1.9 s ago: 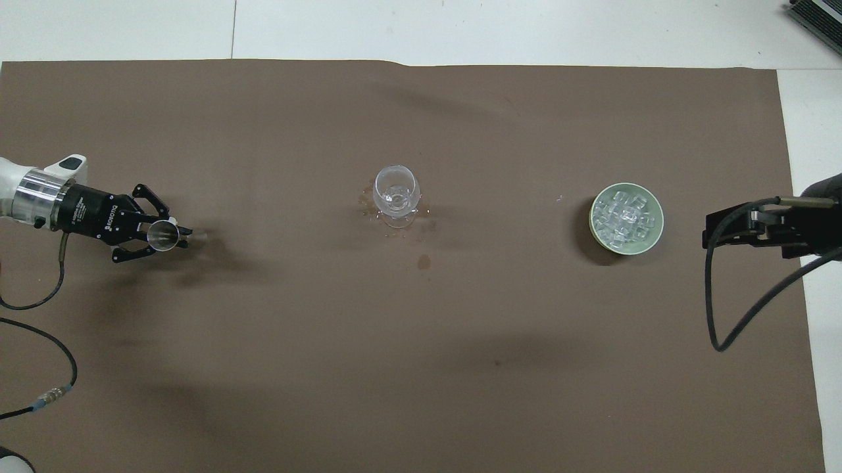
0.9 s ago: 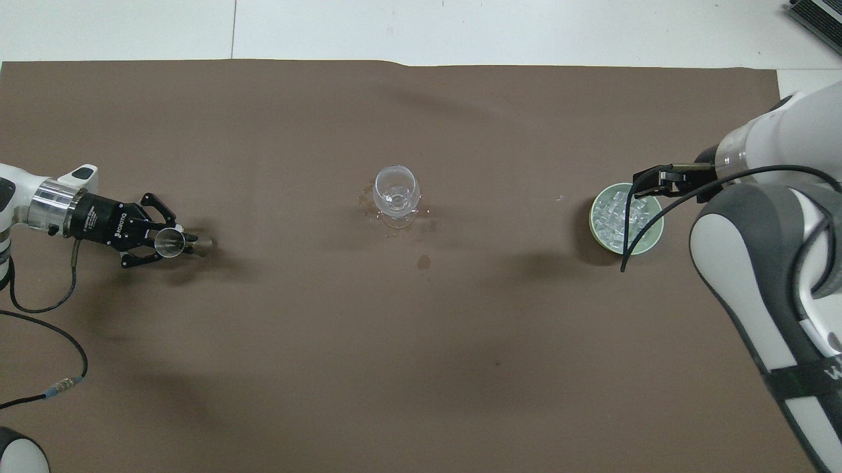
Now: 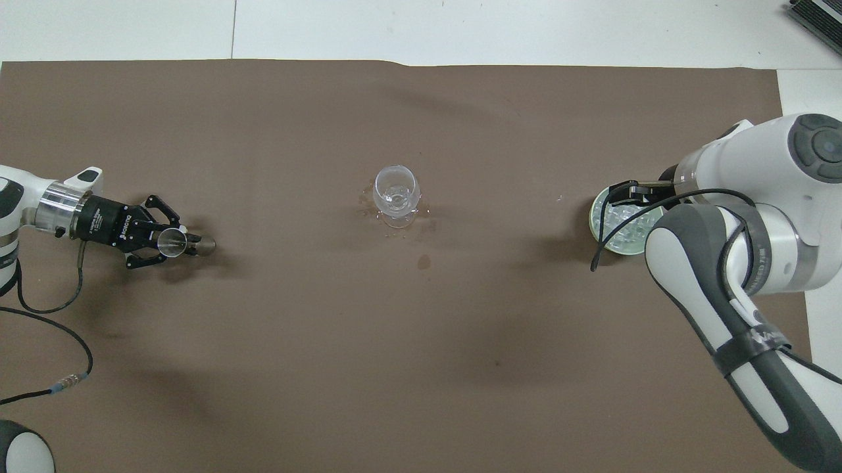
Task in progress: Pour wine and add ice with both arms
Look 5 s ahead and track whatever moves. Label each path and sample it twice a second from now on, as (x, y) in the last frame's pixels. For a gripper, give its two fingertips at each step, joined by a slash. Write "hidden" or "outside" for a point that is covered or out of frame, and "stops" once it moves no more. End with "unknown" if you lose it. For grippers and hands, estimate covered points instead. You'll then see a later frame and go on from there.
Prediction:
robot's left gripper: (200, 240)/(196, 253) (197, 222)/(184, 262) (177, 206)/(159, 252) (109, 181)/(89, 231) (55, 168)/(30, 219) outside outside (27, 212)/outside (41, 217)/outside (46, 219)/outside (30, 222)/outside
robot's right gripper: (666, 205)/(616, 201) (667, 205)/(617, 201) (665, 210)/(620, 207) (652, 213)/(614, 210) (645, 216)/(617, 214) (636, 215)/(625, 214) (642, 207)/(631, 206) (670, 203)/(658, 202) (691, 200)/(677, 199) (637, 192)/(622, 190) (516, 205)/(501, 201)

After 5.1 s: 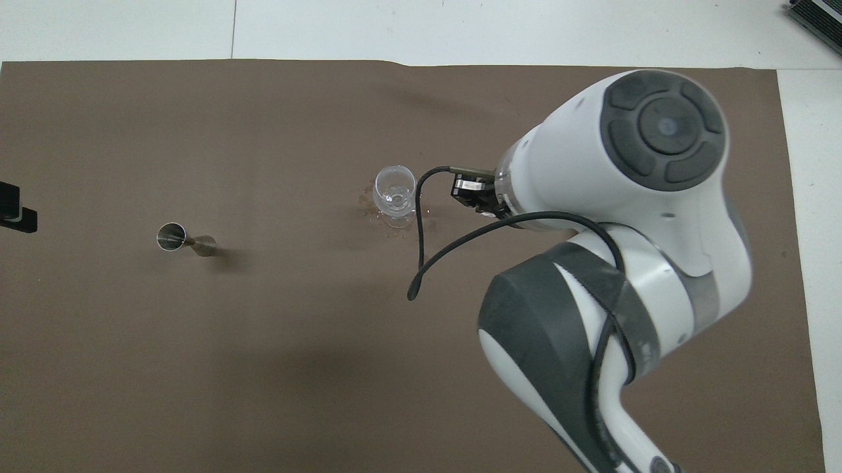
robot's left gripper: (28, 222)/outside (37, 226)/outside (50, 217)/outside (55, 208)/outside (60, 211)/outside (57, 212)/outside (73, 224)/outside (91, 232)/(9, 238) (85, 240)/(3, 245) (69, 243)/outside (75, 238)/outside
robot's right gripper: (504, 206)/(490, 202) (452, 202)/(438, 198) (420, 190)/(407, 186) (413, 179)/(401, 175) (410, 175)/(397, 172) (409, 179)/(397, 175) (411, 180)/(395, 176) (416, 182)/(390, 174) (442, 182)/(387, 164) (521, 185)/(462, 167) (608, 189)/(544, 174)

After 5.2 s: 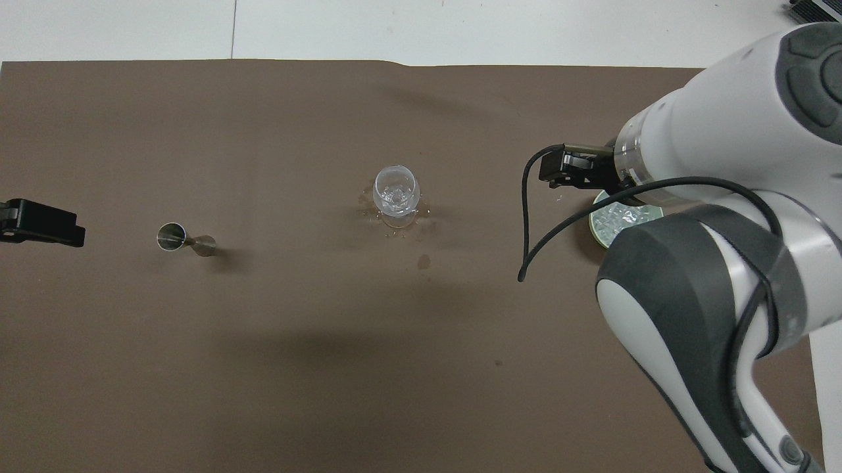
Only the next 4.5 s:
robot's left gripper: (77, 237)/outside (73, 246)/outside (70, 275)/outside (63, 270)/outside (14, 271)/outside outside outside (71, 257)/outside (93, 256)/(18, 259) unknown
robot's right gripper: (625, 193)/(560, 179) (683, 201)/(613, 185) (696, 202)/(626, 187) (741, 217)/(666, 204) (757, 233)/(684, 221) (761, 229)/(688, 216) (764, 229)/(691, 215) (765, 223)/(692, 211) (766, 222)/(693, 212) unknown

